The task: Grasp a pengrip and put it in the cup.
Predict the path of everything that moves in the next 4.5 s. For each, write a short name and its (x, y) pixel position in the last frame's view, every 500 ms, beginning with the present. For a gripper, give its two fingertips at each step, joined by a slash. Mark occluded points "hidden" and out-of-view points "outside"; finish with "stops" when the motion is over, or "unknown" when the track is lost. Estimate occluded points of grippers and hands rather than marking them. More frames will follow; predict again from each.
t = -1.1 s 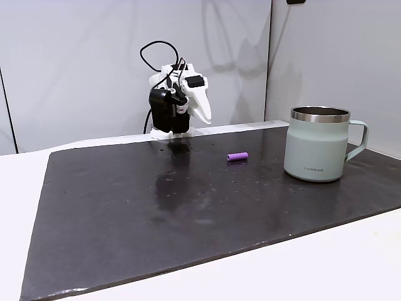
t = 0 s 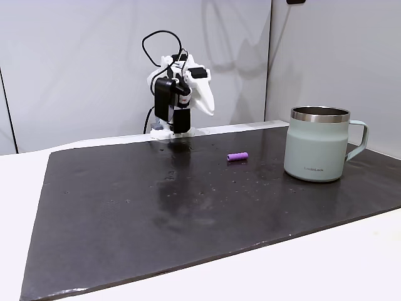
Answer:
purple pen grip: (237, 157) (237, 157) (237, 157) (237, 157) (237, 157) (237, 148) (237, 134) (268, 95) (297, 66) (318, 77)
white robot gripper: (212, 114)/(211, 115) (222, 109)/(218, 109) (231, 104)/(226, 103) (234, 129)/(229, 125) (237, 154)/(232, 146) (238, 153)/(234, 147) (238, 136)/(235, 133) (269, 96)/(264, 95) (298, 67)/(292, 67) (320, 77)/(313, 78)

